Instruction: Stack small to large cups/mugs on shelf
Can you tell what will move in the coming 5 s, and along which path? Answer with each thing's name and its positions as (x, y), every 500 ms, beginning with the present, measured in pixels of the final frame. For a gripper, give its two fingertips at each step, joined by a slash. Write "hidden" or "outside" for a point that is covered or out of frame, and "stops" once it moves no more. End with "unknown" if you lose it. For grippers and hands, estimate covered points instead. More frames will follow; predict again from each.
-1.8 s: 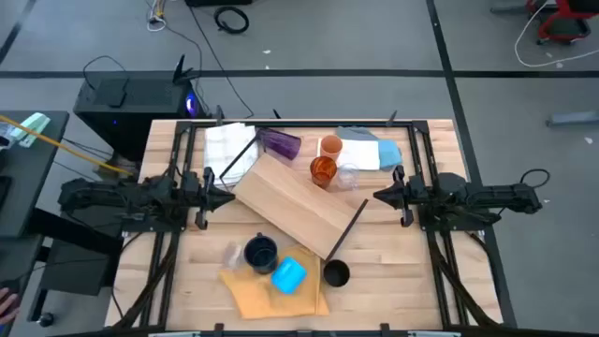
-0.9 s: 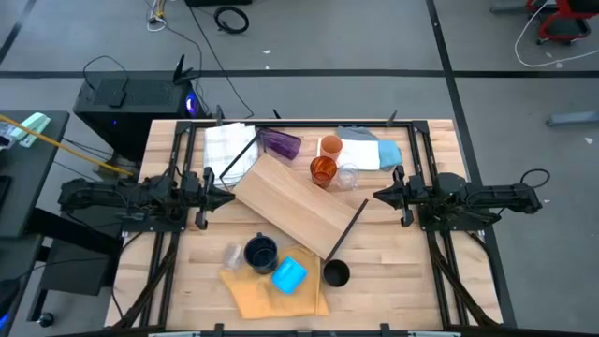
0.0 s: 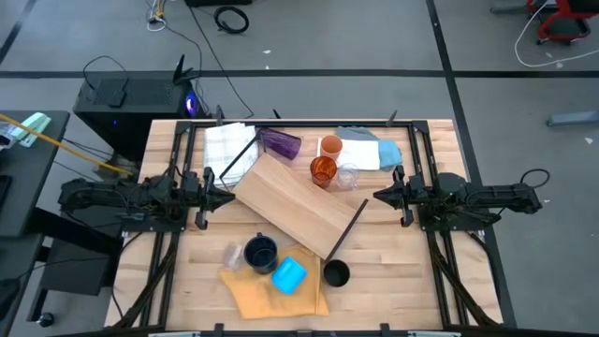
robot's left gripper: (236, 196)/(236, 198) (236, 196)/(236, 198) (236, 196)/(236, 198) (236, 196)/(235, 198) (226, 185)/(226, 188) (261, 157)/(260, 163) (324, 142)/(325, 149) (336, 155)/(341, 160) (323, 135)/(329, 138) (297, 106)/(303, 109) (296, 110)/(301, 114)
robot's right gripper: (373, 195)/(373, 193) (373, 195)/(373, 193) (373, 195)/(373, 193) (373, 195)/(373, 193) (373, 195)/(373, 193) (373, 195)/(373, 193) (373, 195)/(373, 193) (373, 194)/(373, 193) (373, 197)/(373, 196) (376, 195)/(375, 194) (388, 184)/(387, 183)

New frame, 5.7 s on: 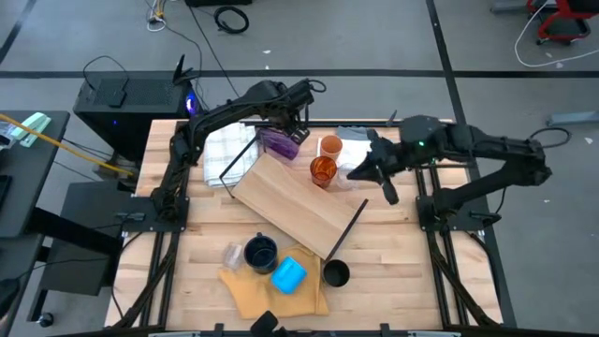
purple translucent cup: (281, 143) (281, 143) (281, 143) (281, 143) (281, 143) (281, 143) (280, 143) (276, 146) (274, 147) (276, 145) (277, 131)
robot's left gripper: (286, 126)/(290, 131) (290, 125)/(295, 130) (292, 135)/(300, 142) (289, 136)/(299, 148) (287, 140)/(296, 153) (286, 138)/(294, 151) (283, 136)/(290, 150) (285, 139)/(290, 149) (286, 140)/(287, 142) (294, 133)/(294, 134) (286, 114)/(287, 116)
robot's right gripper: (347, 179)/(347, 178) (373, 157)/(373, 156) (379, 150)/(379, 149) (376, 152)/(376, 151) stops

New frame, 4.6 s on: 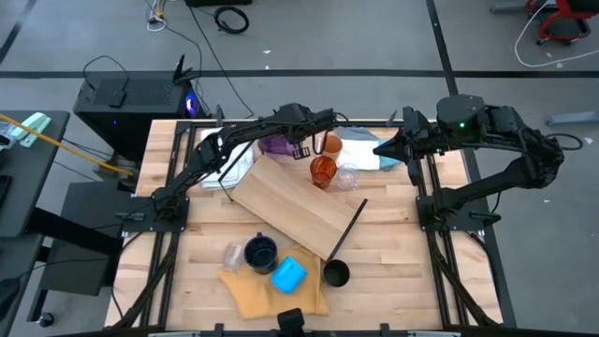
purple translucent cup: (277, 144) (277, 127) (296, 100) (302, 120) (308, 140) (314, 163) (308, 189) (288, 201) (272, 197) (261, 183) (266, 171)
robot's left gripper: (291, 130)/(292, 132) (285, 108)/(286, 110) (287, 83)/(289, 84) (285, 110)/(286, 111) (302, 136)/(304, 136) (308, 143)/(310, 144) (287, 178)/(288, 178) (277, 196)/(278, 196) (250, 183)/(251, 183) (248, 172)/(250, 172) (248, 164)/(249, 164)
robot's right gripper: (373, 154)/(373, 153) (374, 155)/(374, 155) (374, 155)/(374, 155) (377, 159)/(377, 158) (381, 159)/(381, 158) stops

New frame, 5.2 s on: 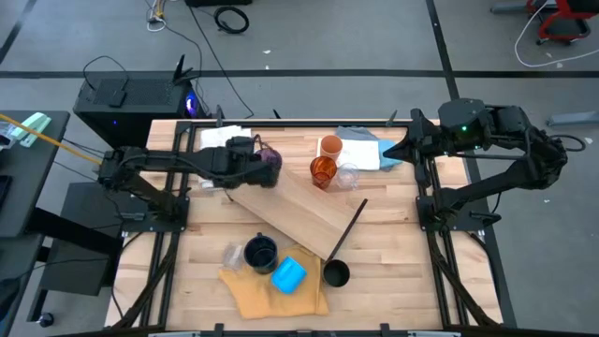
robot's left gripper: (256, 155)/(257, 155) (262, 142)/(263, 142) (265, 145)/(266, 145) (264, 144)/(266, 144) (261, 145)/(263, 145) (258, 145)/(260, 146) (256, 144)/(263, 145) (255, 144)/(266, 146) (253, 144)/(268, 147) (254, 142)/(271, 145) (252, 137)/(269, 140)

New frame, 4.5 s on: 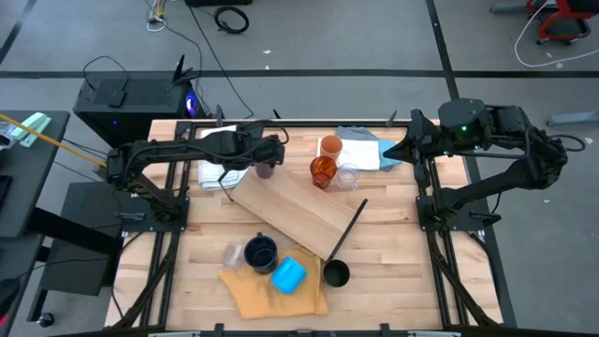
robot's left gripper: (254, 142)/(271, 145) (252, 137)/(269, 140) (288, 107)/(301, 111) (315, 148)/(324, 160) (316, 152)/(325, 166) (299, 139)/(306, 156) (292, 143)/(300, 161) stops
robot's right gripper: (383, 157)/(383, 156) (383, 157)/(383, 156) (384, 155)/(384, 154) (377, 154)/(377, 153) (362, 157)/(362, 157) (346, 129)/(347, 128) (334, 144)/(338, 138) (330, 141)/(334, 137) (331, 137)/(332, 135) (331, 136)/(331, 136) (333, 131)/(333, 131)

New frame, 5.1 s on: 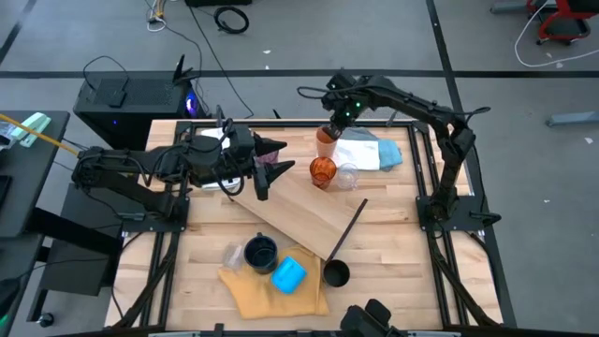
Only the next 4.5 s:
pale orange opaque cup: (326, 141) (315, 153) (304, 164) (296, 171) (296, 174) (294, 174) stops
robot's left gripper: (287, 144)/(295, 161) (282, 135)/(290, 152) (273, 126)/(281, 143) (273, 127)/(281, 143) (273, 127)/(281, 143) (273, 127)/(281, 143) (273, 127)/(281, 144) (273, 128)/(281, 145) (273, 128)/(281, 145) (272, 137)/(280, 153)
robot's right gripper: (332, 127)/(332, 127) (319, 123)/(319, 123) (305, 146)/(305, 146) (301, 156)/(301, 156) (303, 160)/(303, 160) (302, 161)/(302, 160) (300, 164)/(302, 162) (299, 167)/(301, 165) (300, 165)/(302, 161) (331, 144)/(333, 139)

